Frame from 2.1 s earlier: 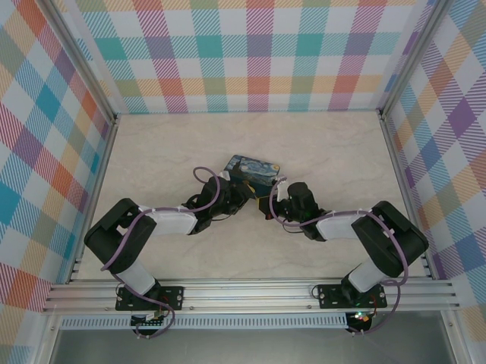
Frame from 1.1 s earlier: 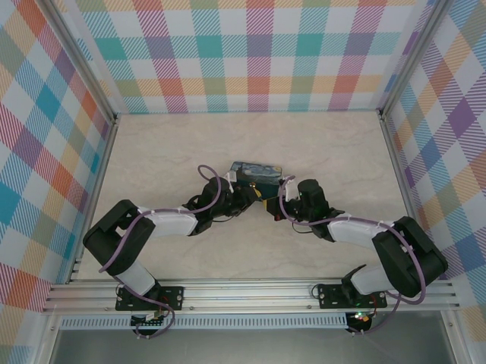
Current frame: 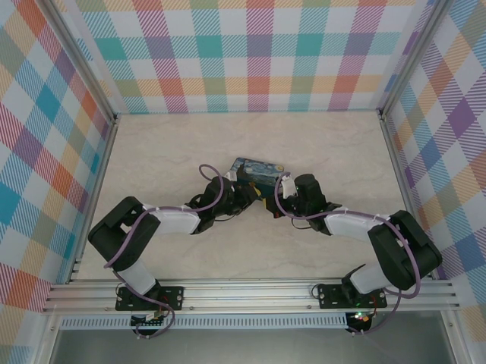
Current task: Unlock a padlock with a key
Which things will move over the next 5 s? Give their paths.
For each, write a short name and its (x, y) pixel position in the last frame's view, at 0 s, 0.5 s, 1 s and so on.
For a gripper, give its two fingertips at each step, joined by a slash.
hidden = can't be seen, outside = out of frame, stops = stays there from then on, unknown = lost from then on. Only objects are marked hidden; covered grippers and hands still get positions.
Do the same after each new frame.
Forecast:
robot's right gripper: (264, 198)/(264, 198) (268, 197)/(268, 197) (270, 199)/(271, 199) (270, 199)/(271, 199) (269, 199)/(269, 198) (266, 197)/(266, 197) (268, 198)/(268, 198) (273, 203)/(273, 203) (273, 205)/(273, 204) (270, 204)/(270, 204) (268, 201)/(269, 201)

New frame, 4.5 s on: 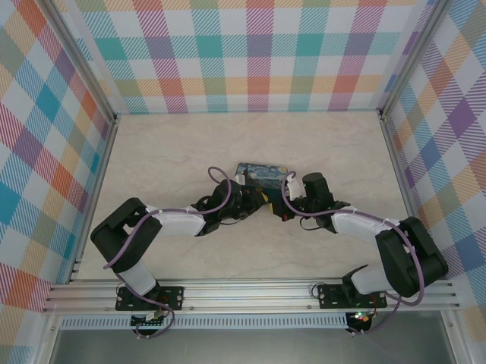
small blue padlock: (264, 197) (263, 197) (262, 198) (259, 199) (256, 201) stops
small silver key: (270, 205) (269, 205) (267, 205) (264, 206) (260, 208) stops
robot's left gripper: (264, 199)/(266, 197) (263, 197)/(266, 195) (257, 206)/(268, 199) (241, 209)/(250, 201) (248, 209)/(253, 202) (254, 205)/(257, 199) (254, 203)/(257, 198) (256, 202)/(257, 199) stops
robot's right gripper: (270, 204)/(270, 204) (268, 201)/(269, 201) (268, 204)/(268, 204) (266, 206)/(266, 206) (260, 205)/(261, 206) (260, 206)/(261, 206) (260, 206)/(260, 206) (260, 206)/(260, 207) (259, 205)/(262, 207) (269, 204)/(277, 204) (271, 205)/(284, 192)

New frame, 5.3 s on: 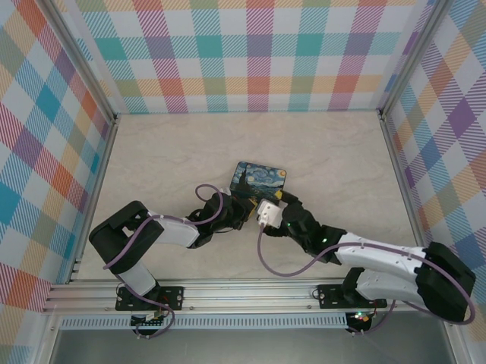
robot's right gripper: (267, 214)/(279, 193) (266, 215)/(271, 201) (263, 213)/(266, 206) (261, 209)/(261, 207) (262, 206)/(262, 205) (263, 204)/(263, 204) (262, 206)/(272, 197) (273, 204)/(285, 196) (265, 224)/(274, 212) (257, 218)/(264, 207) (259, 215)/(263, 209)

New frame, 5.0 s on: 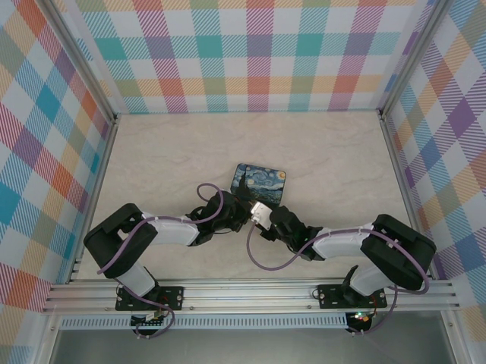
small blue padlock: (253, 204) (252, 203) (254, 201) (258, 203) (260, 204) (263, 204) (266, 207) (264, 208) (260, 210) stops
small silver key: (257, 212) (255, 211) (258, 209) (262, 211) (264, 212) (267, 212) (272, 213) (267, 216) (258, 218) stops
robot's left gripper: (255, 206)/(255, 206) (255, 206)/(255, 206) (251, 204)/(255, 198) (216, 192)/(225, 179) (220, 184)/(238, 171) (224, 194)/(241, 181) (227, 205)/(244, 191) (226, 209)/(243, 195) (218, 203)/(236, 189) (207, 172)/(229, 164) (217, 181)/(238, 177)
robot's right gripper: (259, 215)/(263, 209) (258, 210)/(259, 208) (262, 208)/(262, 208) (263, 209)/(263, 209) (265, 208)/(265, 207) (269, 207)/(270, 206) (274, 208)/(274, 208) (272, 210)/(273, 210) (276, 207)/(283, 209) (276, 207)/(284, 208) (272, 210)/(281, 210)

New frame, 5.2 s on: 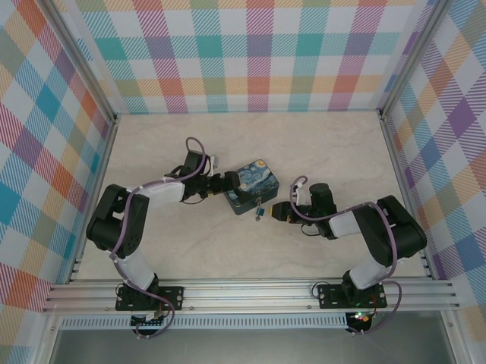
small blue padlock: (260, 210) (260, 210) (260, 210) (260, 210) (259, 210) (259, 210) (260, 210) (260, 209) (263, 207) (273, 207) (282, 214)
small silver key: (258, 218) (258, 218) (258, 218) (258, 218) (257, 218) (257, 218) (257, 218) (257, 216) (259, 214) (268, 215) (278, 223)
robot's left gripper: (217, 186)/(237, 181) (220, 191)/(238, 184) (222, 192)/(241, 185) (222, 192)/(240, 185) (221, 194)/(240, 186) (220, 195)/(239, 187) (219, 195)/(238, 187) (217, 197)/(237, 190) (217, 197)/(236, 190) (211, 196)/(231, 188) (192, 183)/(213, 174)
robot's right gripper: (269, 209)/(277, 209) (264, 205)/(270, 205) (262, 204)/(267, 204) (260, 203)/(264, 203) (260, 203)/(262, 203) (260, 204)/(261, 204) (262, 204)/(263, 204) (265, 202)/(265, 202) (268, 200)/(268, 201) (275, 198)/(275, 198) (291, 217)/(291, 217)

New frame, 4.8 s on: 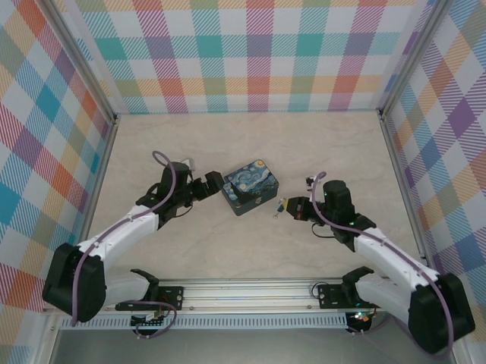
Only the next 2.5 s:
small blue padlock: (281, 207) (284, 224) (288, 241) stops
small silver key: (276, 216) (281, 234) (286, 252) stops
robot's left gripper: (198, 186)/(219, 177) (189, 182)/(212, 173) (191, 181)/(213, 173) (172, 176)/(196, 167) (143, 192)/(169, 183) (146, 191)/(173, 187)
robot's right gripper: (286, 201)/(286, 201) (296, 235)/(296, 236) (293, 235)/(295, 236) (309, 197)/(327, 199) (332, 198)/(358, 203) (328, 178)/(353, 180)

